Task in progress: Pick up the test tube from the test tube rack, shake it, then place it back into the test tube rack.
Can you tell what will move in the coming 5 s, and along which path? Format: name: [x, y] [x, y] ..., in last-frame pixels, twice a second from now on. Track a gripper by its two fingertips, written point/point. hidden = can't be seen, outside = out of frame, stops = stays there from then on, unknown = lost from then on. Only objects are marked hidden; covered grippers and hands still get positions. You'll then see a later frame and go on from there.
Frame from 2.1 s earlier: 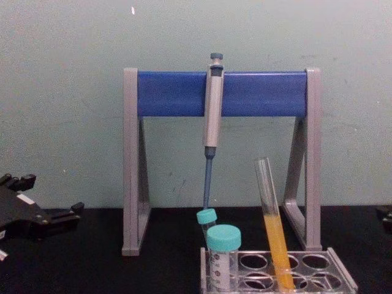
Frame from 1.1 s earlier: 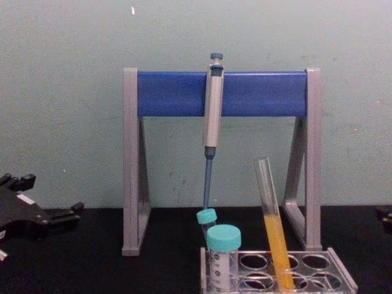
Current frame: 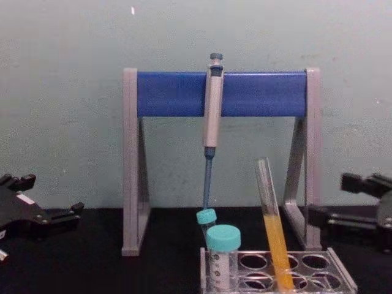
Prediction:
glass test tube with orange liquid: [276, 230] [276, 230] [276, 230] [276, 230] [276, 230] [276, 230] [276, 230] [277, 230] [283, 206] [298, 149] [307, 131]
robot's right gripper: [313, 213]/[346, 180] [272, 215]/[305, 185] [257, 215]/[289, 188] [249, 211]/[281, 187] [249, 211]/[282, 187] [254, 206]/[275, 190] [263, 201]/[271, 195] [263, 201]/[271, 195] [269, 177]/[277, 173] [298, 103]/[306, 102] [305, 94]/[314, 92]

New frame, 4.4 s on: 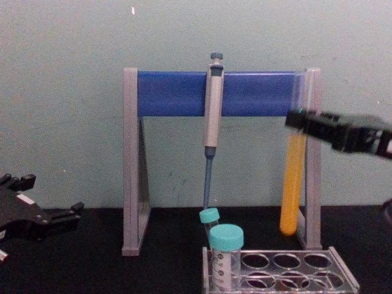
glass test tube with orange liquid: [296, 153] [305, 135] [302, 127] [310, 137] [316, 137] [311, 126] [309, 117] [318, 117] [327, 116] [331, 126] [333, 136]
robot's right gripper: [291, 117]/[298, 115] [306, 93]/[315, 91] [300, 95]/[309, 92] [297, 96]/[304, 94] [340, 118]/[345, 113] [320, 93]/[328, 88] [307, 86]/[313, 84] [341, 119]/[346, 113] [327, 92]/[335, 86] [306, 72]/[312, 72] [334, 104]/[336, 100]

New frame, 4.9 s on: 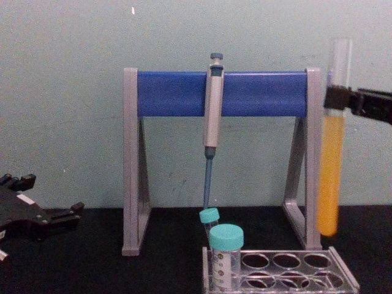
glass test tube with orange liquid: [334, 137] [331, 133] [322, 128] [309, 127] [311, 145] [304, 157] [297, 171] [290, 194] [284, 213] [284, 223] [283, 230]
robot's right gripper: [326, 94]/[329, 92] [342, 108]/[349, 102] [310, 91]/[319, 88] [307, 91]/[312, 89] [304, 113]/[311, 110] [302, 120]/[309, 118] [288, 138]/[295, 134] [279, 162]/[286, 157] [275, 183]/[282, 178] [273, 197]/[280, 192] [272, 201]/[279, 196]

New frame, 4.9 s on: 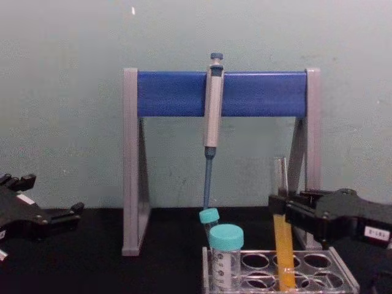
robot's right gripper: [272, 201]/[279, 196] [272, 201]/[279, 196] [271, 201]/[280, 195] [262, 206]/[285, 189] [260, 210]/[289, 187] [283, 154]/[315, 141] [338, 166]/[385, 151] [349, 210]/outside stops

